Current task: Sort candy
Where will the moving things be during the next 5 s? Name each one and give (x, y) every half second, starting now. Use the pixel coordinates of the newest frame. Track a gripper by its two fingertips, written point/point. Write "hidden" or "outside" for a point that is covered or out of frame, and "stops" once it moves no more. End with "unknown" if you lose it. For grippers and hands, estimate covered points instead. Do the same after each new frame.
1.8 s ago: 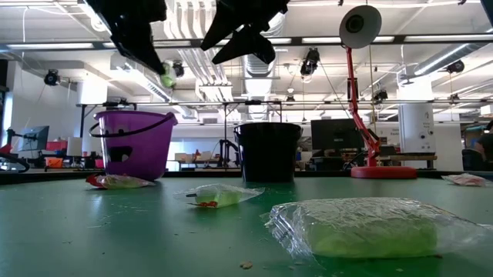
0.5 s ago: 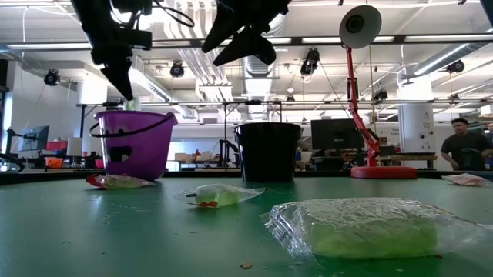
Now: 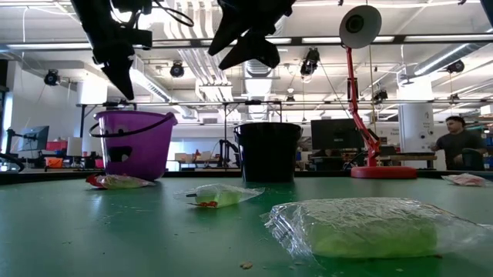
green candy in clear wrapper: (123, 182) (123, 182) (123, 182) (123, 182) (123, 182) (123, 182) (123, 182) (124, 178) (125, 173) (125, 168) (139, 147)
robot's left gripper: (131, 98)/(132, 98) (141, 92)/(142, 90) (138, 79)/(140, 75) (131, 70)/(130, 62) (116, 90)/(115, 82) (120, 136)/(119, 131) (117, 156)/(115, 152) (118, 176)/(117, 176) (115, 180)/(115, 180) (113, 174)/(113, 174) (145, 103)/(145, 103)
robot's right gripper: (212, 55)/(220, 67) (199, 76)/(203, 86) (161, 106)/(166, 111) (162, 113)/(169, 119) (191, 76)/(196, 85) (232, 36)/(235, 47) (235, 40)/(239, 51) (238, 43)/(242, 54) (238, 43)/(242, 54) (238, 43)/(242, 54) (228, 33)/(232, 45)

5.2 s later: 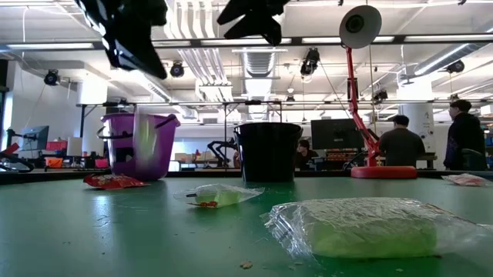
green candy in clear wrapper: (144, 140) (156, 179) stops
red candy packet: (113, 182) (113, 182) (113, 182) (113, 182) (113, 182) (113, 182) (110, 181) (99, 180) (109, 146) (144, 82) (169, 54)
robot's left gripper: (164, 77)/(164, 77) (138, 109)/(138, 109) (130, 134)/(129, 130) (99, 142)/(99, 141) (97, 149)/(104, 149) (101, 166)/(108, 168) (99, 183)/(106, 186) (97, 189)/(98, 189) (100, 148)/(100, 148) (139, 84)/(139, 84) (167, 58)/(167, 57)
robot's right gripper: (219, 24)/(225, 37) (218, 23)/(223, 36) (218, 24)/(224, 36) (223, 28)/(228, 41) (222, 26)/(227, 39) (221, 17)/(226, 32) (220, 9)/(225, 25) (220, 8)/(225, 24) (226, 9)/(231, 27) (211, 3)/(217, 21) (188, 12)/(197, 31)

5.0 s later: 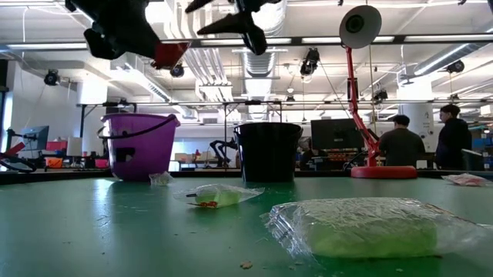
red candy packet: (169, 54) (171, 49) (170, 50) (170, 55) (179, 63) (250, 38) hidden hidden hidden hidden hidden
robot's left gripper: (167, 58)/(167, 57) (169, 51)/(169, 51) (169, 50)/(169, 50) (169, 47)/(169, 47) (158, 36)/(161, 28) (160, 29)/(163, 22) stops
robot's right gripper: (188, 12)/(197, 31) (173, 31)/(182, 49) (168, 42)/(175, 56) (170, 47)/(171, 48) (184, 60)/(184, 60) (245, 46)/(245, 46) outside outside outside outside outside

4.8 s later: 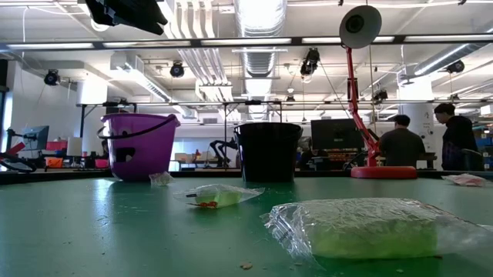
pink candy in clear wrapper: (467, 180) (467, 180) (467, 180) (467, 180) (467, 180) (467, 180) (467, 180) (442, 166) (418, 153) (394, 139) (313, 64)
robot's left gripper: (163, 31)/(167, 23) (163, 31)/(167, 23) (163, 31)/(167, 23) (161, 34)/(164, 27) (150, 44)/(151, 40) (147, 42)/(147, 41) (145, 36)/(146, 36) (145, 37)/(146, 36) (145, 38)/(146, 37) (143, 37)/(146, 35) (149, 31)/(153, 23)
robot's right gripper: outside outside outside (453, 69)/(462, 69) (436, 103)/(453, 101) (445, 135)/(464, 134) (448, 161)/(468, 160) (457, 184)/(478, 184) (464, 185)/(466, 185) (392, 142)/(393, 142) (306, 64)/(306, 64)

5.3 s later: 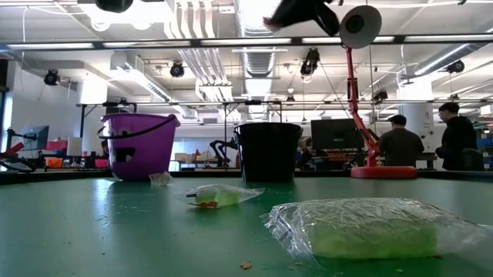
pink candy in clear wrapper: (270, 24) hidden hidden hidden hidden hidden hidden (130, 75) (132, 91) hidden hidden
robot's left gripper: outside outside outside outside outside outside (172, 22)/(172, 22) (134, 67)/(134, 67) (133, 81)/(133, 81) (139, 96)/(143, 98) (144, 84)/(150, 85)
robot's right gripper: (270, 29)/(270, 29) outside outside outside outside outside (237, 5)/(243, 18) (243, 12)/(248, 24) stops

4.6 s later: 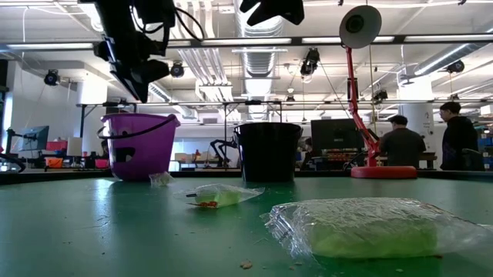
robot's left gripper: (139, 98)/(144, 100) (147, 82)/(153, 82) (126, 69)/(125, 62) (58, 13)/outside (14, 73)/outside outside outside outside outside outside outside
robot's right gripper: (243, 13)/(248, 24) (243, 13)/(247, 23) (240, 11)/(245, 22) (239, 10)/(246, 23) (241, 13)/(247, 26) (241, 14)/(248, 27) (241, 13)/(248, 27) (270, 31)/(275, 42) (279, 31)/(284, 43) stops

